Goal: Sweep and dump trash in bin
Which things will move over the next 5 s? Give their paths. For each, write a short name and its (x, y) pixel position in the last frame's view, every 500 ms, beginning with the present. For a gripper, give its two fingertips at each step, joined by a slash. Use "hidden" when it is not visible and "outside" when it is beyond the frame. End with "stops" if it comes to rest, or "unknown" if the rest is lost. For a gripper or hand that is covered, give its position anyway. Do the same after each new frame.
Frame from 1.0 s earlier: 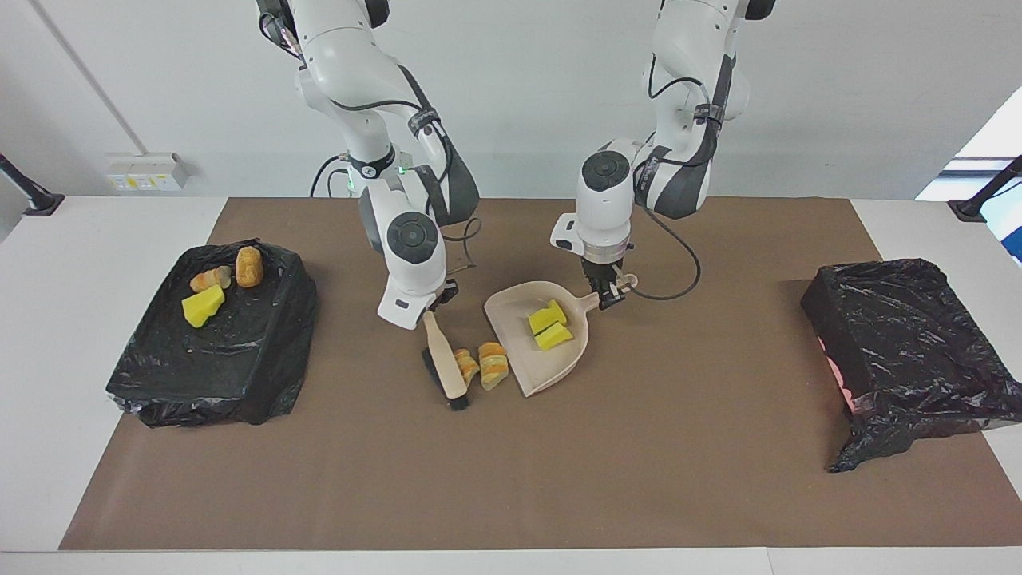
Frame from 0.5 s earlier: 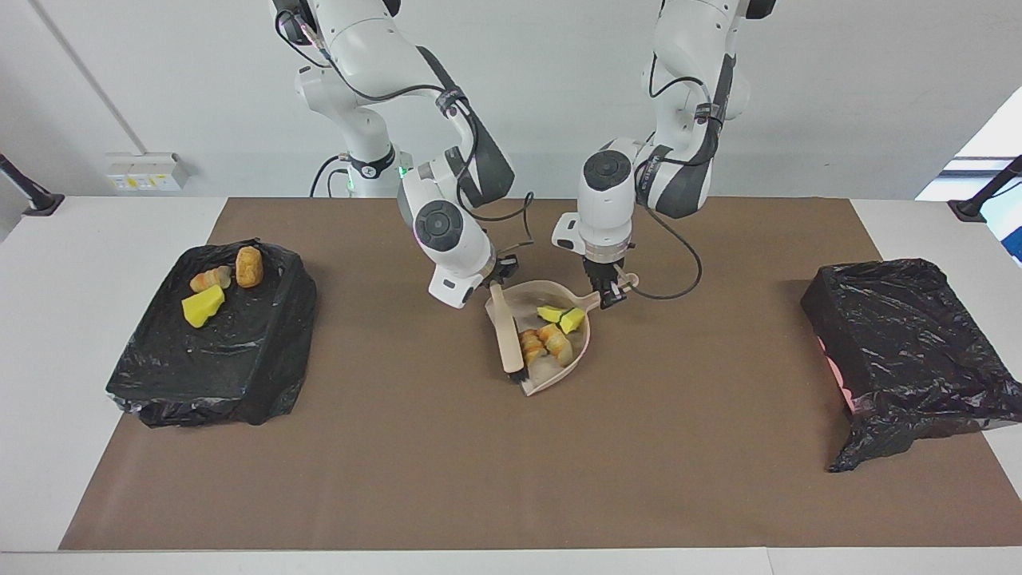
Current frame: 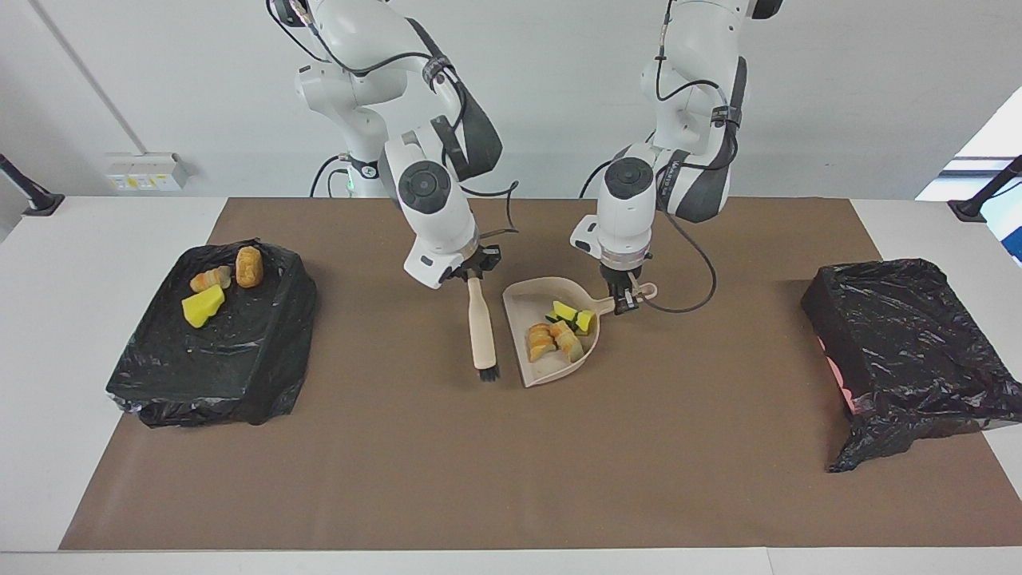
beige hand brush: (481, 326) (471, 278) (499, 249) (506, 248) (514, 248) stops
beige dustpan: (556, 326) (605, 330) (732, 327) (872, 318) (947, 311) (966, 307) (971, 305) (967, 307) (825, 363) (690, 397) (592, 396)
yellow sponge piece: (564, 311) (614, 316) (742, 308) (880, 297) (956, 293) (952, 297) (920, 303) (889, 310) stops
yellow sponge piece: (583, 321) (638, 327) (776, 322) (924, 309) (999, 302) (996, 307) (968, 316) (942, 326) stops
golden bread piece: (540, 340) (591, 346) (721, 343) (865, 335) (936, 329) (934, 339) (909, 357) (885, 374) stops
pale bread piece: (565, 340) (618, 346) (756, 338) (903, 325) (978, 322) (968, 327) (927, 334) (889, 340) hidden (889, 340) (889, 340)
robot's left gripper: (614, 302)/(619, 313) (668, 308)/(673, 321) (797, 291)/(808, 303) (948, 271)/(965, 283) outside outside outside outside (901, 310)/(916, 324) (714, 329)/(730, 337) (594, 321)/(610, 324)
robot's right gripper: (466, 278)/(478, 275) (473, 226)/(486, 227) (492, 207)/(503, 206) (502, 206)/(512, 206) (510, 213)/(520, 213) (502, 217)/(532, 217) (454, 255)/(496, 257) (389, 275)/(437, 278) (335, 234)/(387, 240) (281, 203)/(336, 211) (205, 171)/(260, 179)

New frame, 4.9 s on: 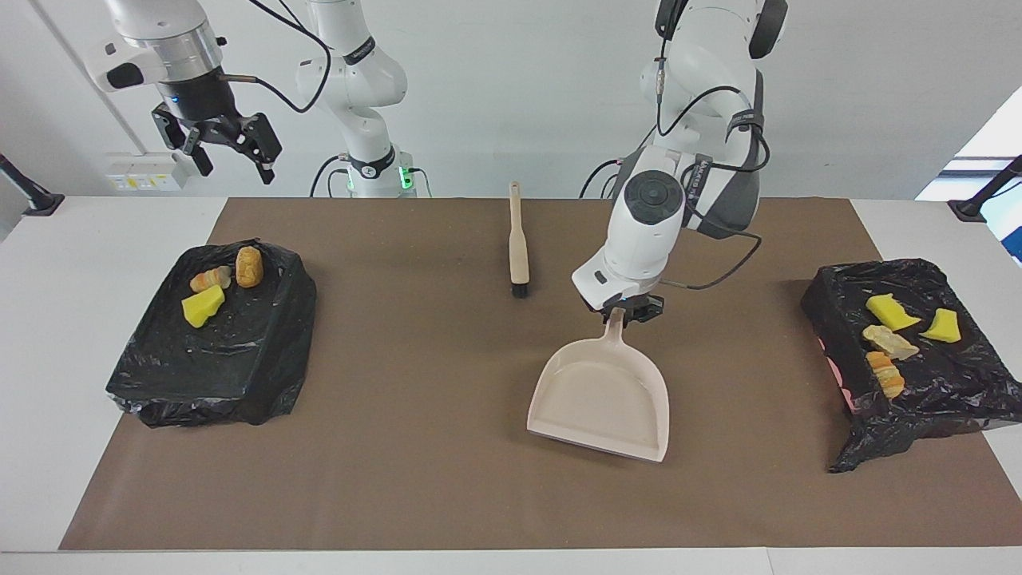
beige dustpan: (600, 395) (557, 404) (536, 407) stops
robot's left gripper: (609, 321)/(625, 324) (549, 328)/(565, 329) (522, 344)/(537, 344) (521, 343)/(537, 344) (518, 339)/(556, 340) (600, 301)/(651, 305) (701, 224)/(758, 234) (752, 177)/(811, 187) (769, 189)/(828, 198) (767, 181)/(826, 189) (765, 179)/(824, 188)
robot's right gripper: (212, 173)/(269, 181) (212, 180)/(266, 186) (211, 185)/(264, 192) (223, 187)/(277, 192) (223, 187)/(278, 192) (223, 188)/(277, 193) (226, 189)/(281, 194) stops

